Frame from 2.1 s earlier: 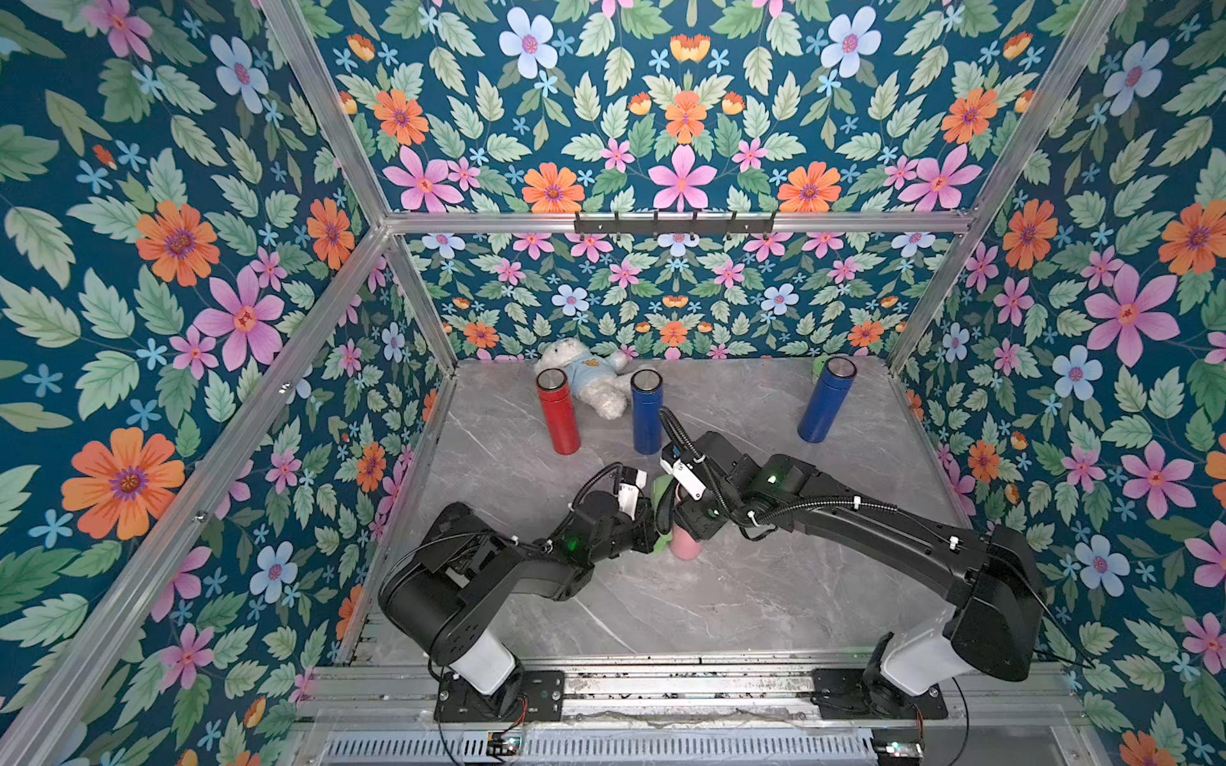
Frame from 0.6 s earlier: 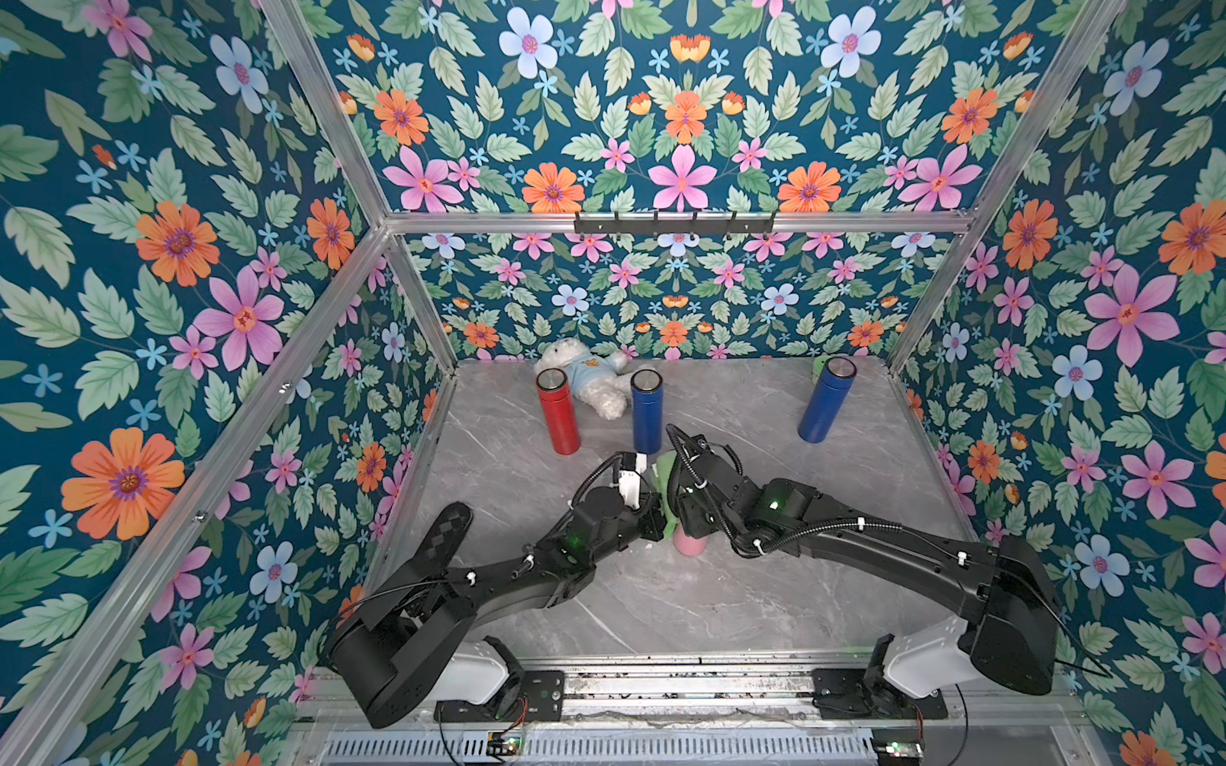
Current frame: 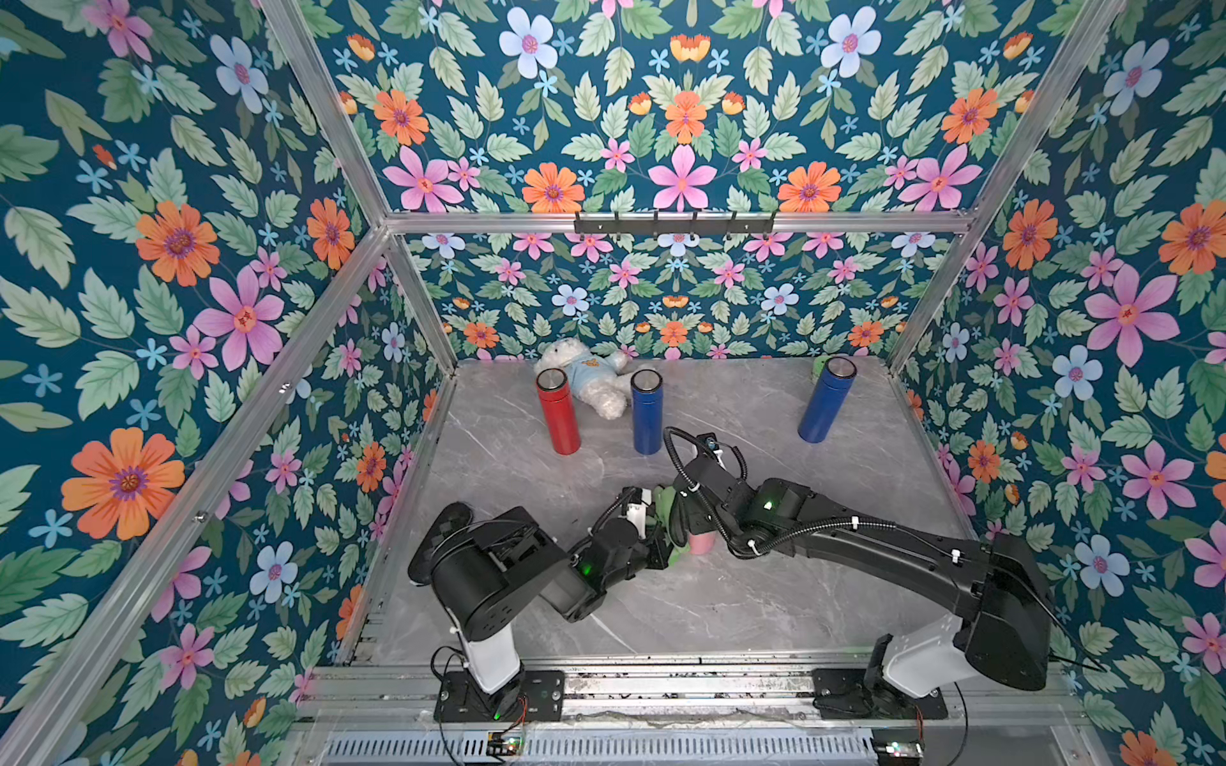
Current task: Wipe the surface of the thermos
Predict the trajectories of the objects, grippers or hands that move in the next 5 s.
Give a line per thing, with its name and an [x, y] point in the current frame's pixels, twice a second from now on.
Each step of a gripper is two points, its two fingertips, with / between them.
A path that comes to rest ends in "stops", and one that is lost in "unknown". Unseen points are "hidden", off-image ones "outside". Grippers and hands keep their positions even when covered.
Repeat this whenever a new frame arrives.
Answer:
pink thermos: [701, 519] [701, 516] [701, 514] [703, 513] [703, 513] [699, 509] [695, 503] [694, 495] [694, 506] [695, 519] [695, 532]
robot's left gripper: [678, 533]/[682, 533] [668, 529]/[672, 531] [669, 544]/[672, 548] [689, 541]/[690, 545] [704, 519]/[705, 522] [693, 532]/[694, 535] [700, 506]/[701, 509] [684, 524]/[684, 527] [661, 505]/[664, 509] [629, 481]/[633, 484] [673, 481]/[675, 482]
robot's right gripper: [685, 507]/[719, 499] [682, 502]/[716, 496] [684, 500]/[718, 495] [686, 501]/[720, 496] [684, 496]/[718, 493] [681, 493]/[716, 490] [675, 489]/[710, 485] [679, 483]/[713, 480] [685, 492]/[717, 484] [687, 510]/[714, 491] [687, 532]/[703, 502]

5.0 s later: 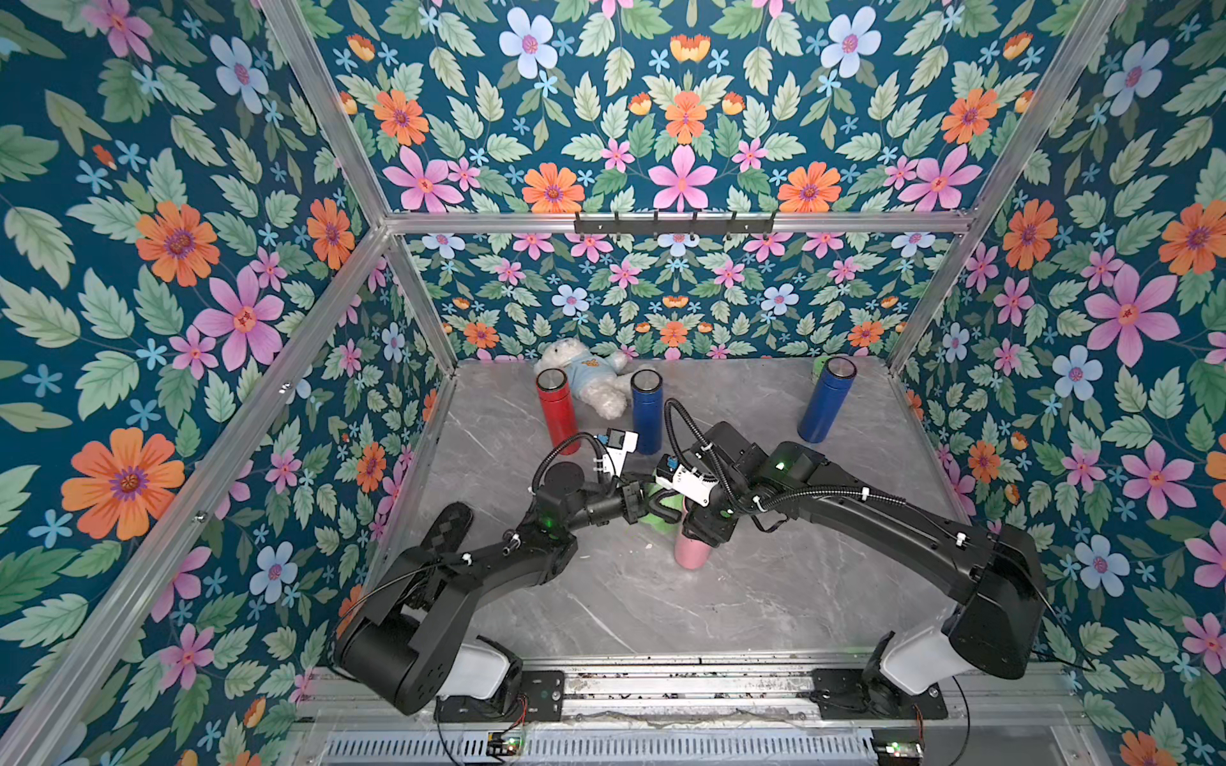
green cloth: [665, 507] [663, 507] [668, 515] [671, 518] [674, 520] [675, 526] [673, 537] [662, 530] [632, 514] [602, 503] [596, 502]
robot's left gripper: [674, 480]/[676, 481] [684, 487]/[685, 487] [688, 506]/[689, 506] [701, 488]/[701, 489] [705, 522]/[706, 521] [714, 500]/[715, 499] [710, 541]/[712, 542] [672, 536]/[676, 537] [626, 506]/[630, 508] [593, 501]/[598, 502] [587, 497]/[592, 498]
robot's right gripper: [687, 533]/[702, 503] [685, 537]/[697, 505] [691, 545]/[698, 510] [704, 551]/[703, 514] [709, 555]/[702, 519] [701, 563]/[691, 526] [706, 568]/[696, 530] [700, 547]/[700, 509] [693, 540]/[699, 504] stops

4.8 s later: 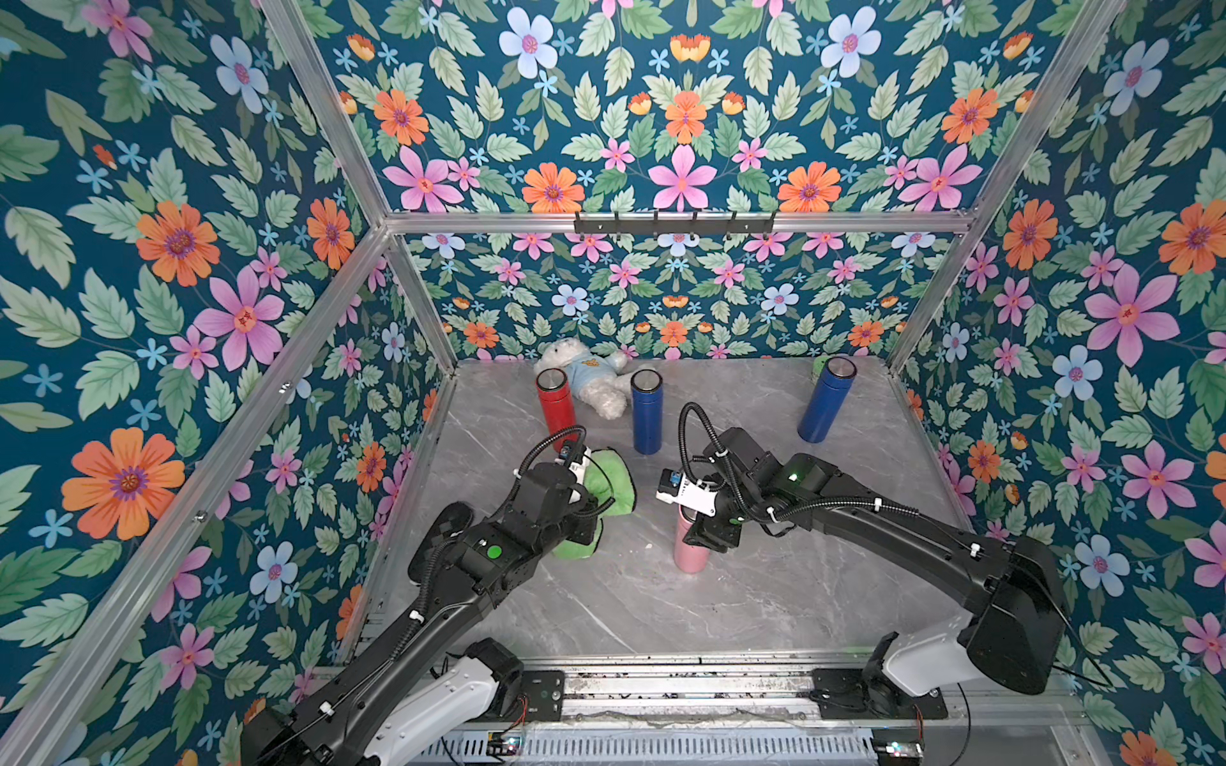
green cloth: [596, 502] [596, 502] [596, 502] [596, 503] [596, 504] [596, 503] [595, 502] [597, 493] [611, 475] [652, 483] [677, 484]
robot's left gripper: [587, 498]/[592, 499] [587, 497]/[592, 499] [588, 498]/[593, 500] [588, 498]/[593, 500] [587, 500]/[592, 501] [587, 499]/[592, 501] [588, 497]/[593, 498] [584, 492]/[589, 493] [600, 474]/[605, 476] [659, 473]/[664, 476] [683, 484]/[688, 487]
robot's right gripper: [686, 541]/[694, 507] [687, 541]/[696, 507] [683, 536]/[693, 502] [679, 537]/[689, 501] [676, 542]/[691, 493] [677, 534]/[697, 486] [671, 525]/[697, 482] [667, 526]/[692, 485] [665, 521]/[682, 493] stops

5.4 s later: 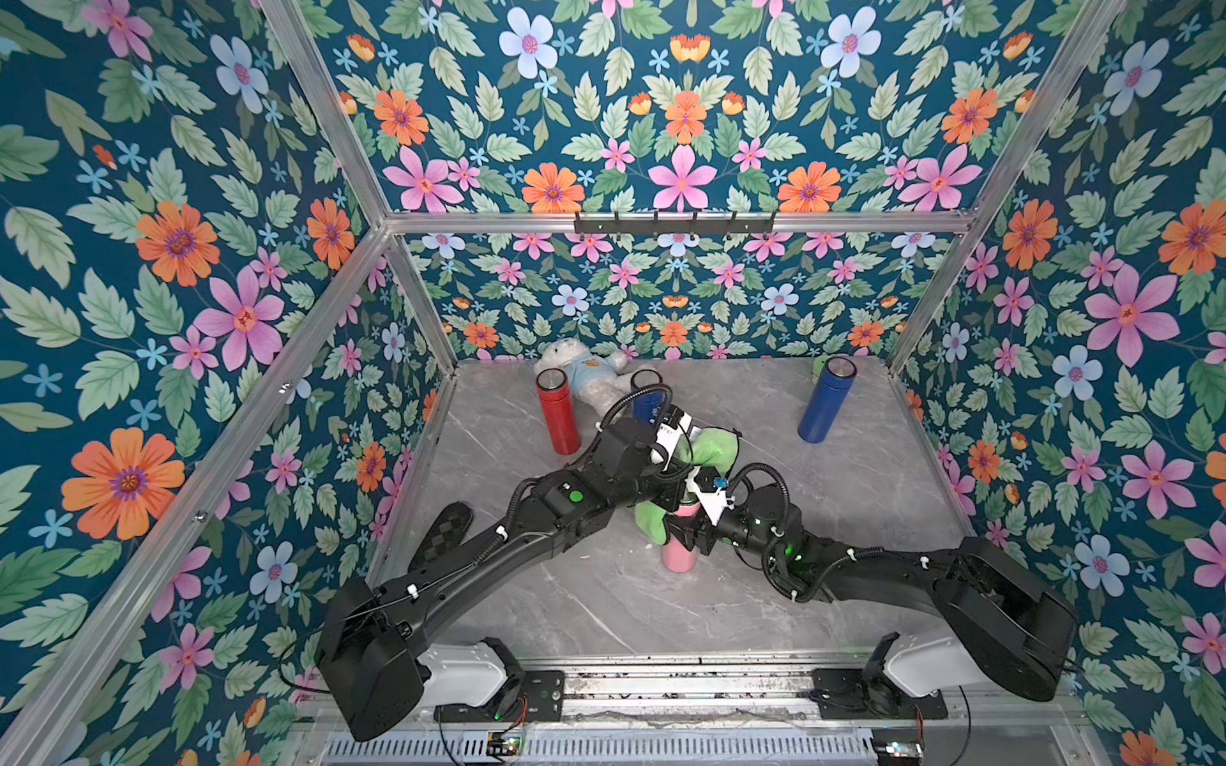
pink thermos: [680, 530] [682, 530] [686, 514] [685, 514] [682, 520] [681, 524] [682, 523] [684, 523] [685, 521] [688, 513] [705, 494]
green cloth: [688, 481] [688, 482] [673, 523] [668, 517] [667, 493] [669, 476] [675, 475] [683, 474] [679, 474] [657, 494] [643, 512]
robot's left gripper: [692, 475]/[696, 478] [689, 498]/[694, 500] [683, 517]/[687, 519] [656, 508]/[660, 510] [658, 473]/[663, 474] [672, 483]/[677, 485] [686, 475]/[690, 477] [687, 480]/[691, 482] [682, 478]/[686, 479] [668, 488]/[672, 490] [636, 515]/[640, 516]
robot's right gripper: [657, 515]/[674, 488] [660, 515]/[676, 487] [665, 506]/[682, 479] [668, 495]/[687, 468] [661, 507]/[679, 480] [659, 511]/[677, 483] [658, 506]/[677, 480] [663, 509]/[682, 482] [664, 504]/[683, 479] [660, 511]/[678, 484] [678, 472]/[702, 447]

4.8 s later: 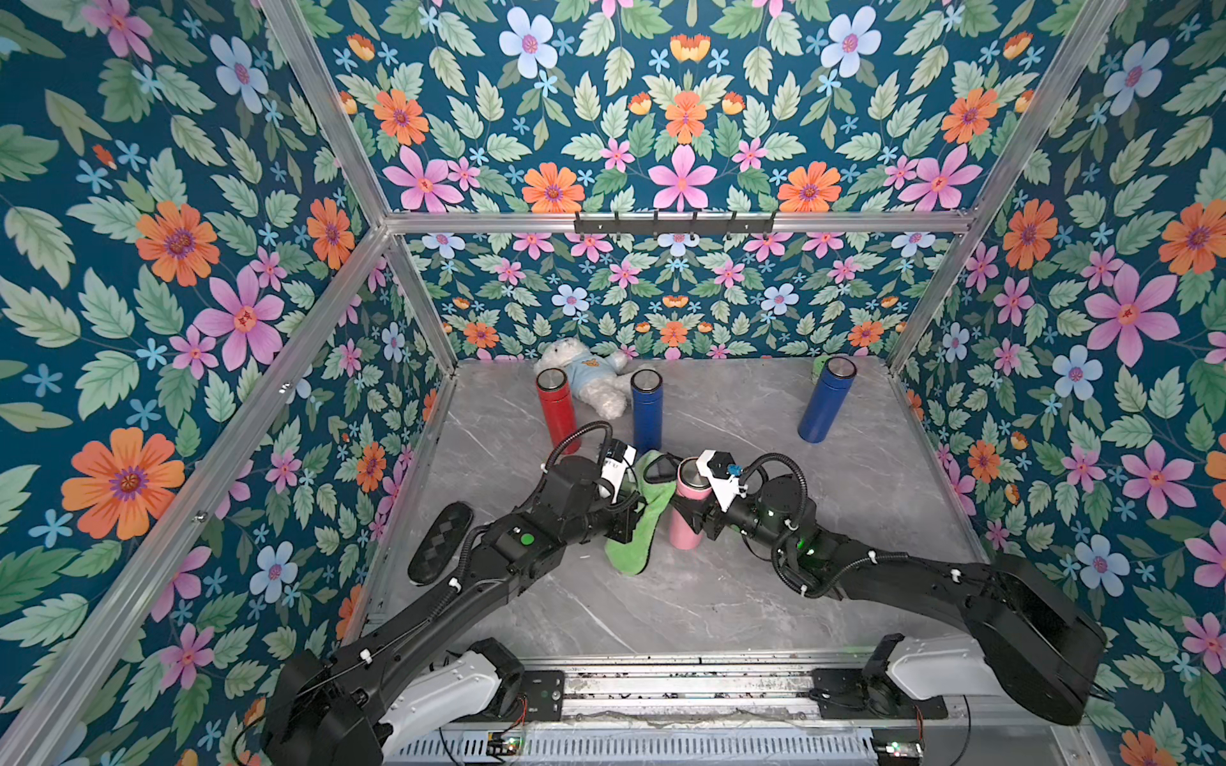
pink thermos: [690, 506] [737, 470] [718, 458] [709, 447] [694, 447] [688, 451] [697, 454] [676, 446] [692, 444] [682, 448] [688, 431]
green cloth: [640, 513] [650, 508] [662, 500] [667, 501] [670, 507] [669, 508] [667, 509] [670, 513] [670, 519] [669, 509] [667, 506]
robot's right gripper: [667, 494]/[687, 468] [720, 448]/[747, 427] [695, 430]/[721, 414] [693, 420]/[719, 403] [674, 419]/[701, 402] [670, 423]/[697, 406] [674, 428]/[702, 412] [652, 414]/[679, 398] [669, 411]/[700, 397] [658, 419]/[686, 402] [662, 399]/[695, 385]

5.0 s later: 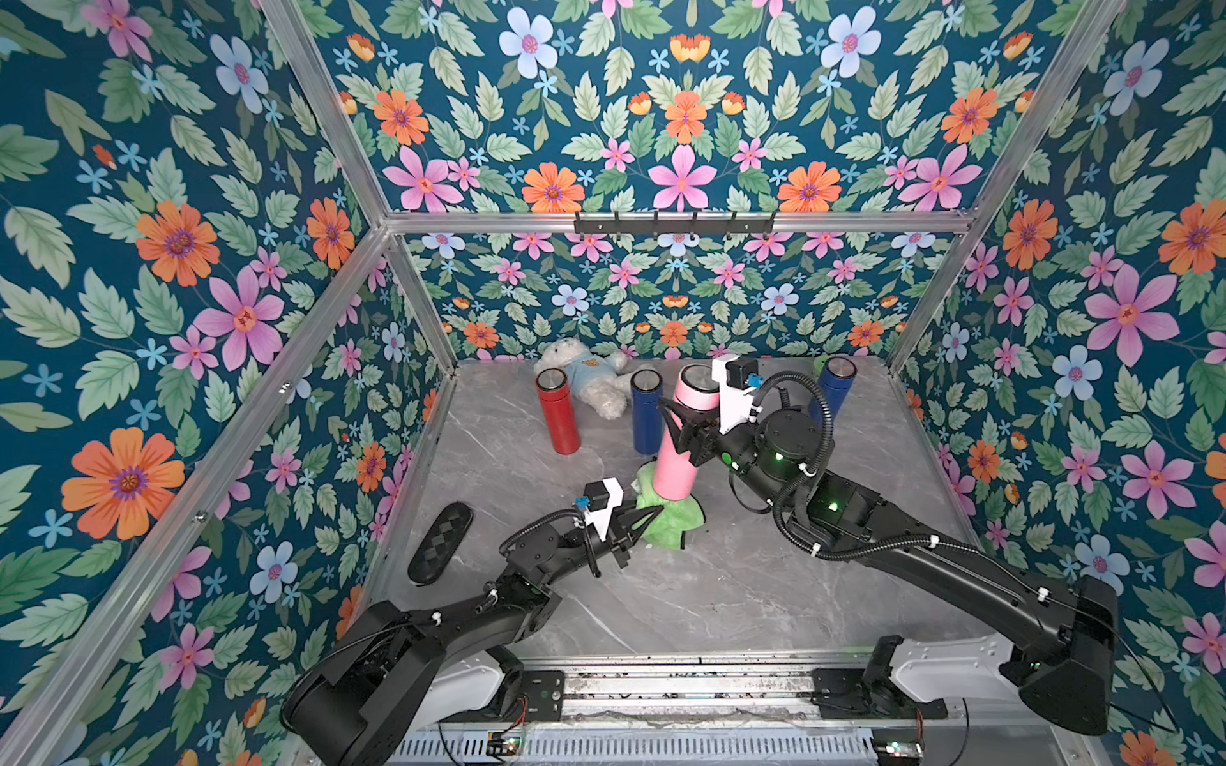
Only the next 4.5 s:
pink thermos: [688, 431] [734, 439] [737, 411] [734, 395] [736, 400] stops
green cloth: [667, 506] [647, 494] [628, 491] [618, 489] stops
robot's left gripper: [658, 498]/[660, 503] [642, 490]/[646, 493] [625, 483]/[629, 486] [617, 483]/[621, 486] stops
robot's right gripper: [662, 399]/[695, 385] [709, 403]/[744, 393] [725, 374]/[757, 371] [727, 360]/[756, 359] [724, 369]/[754, 368] [719, 373]/[749, 372] [716, 385]/[752, 383] [716, 381]/[755, 379] [742, 350]/[786, 349] [810, 356]/[852, 362]

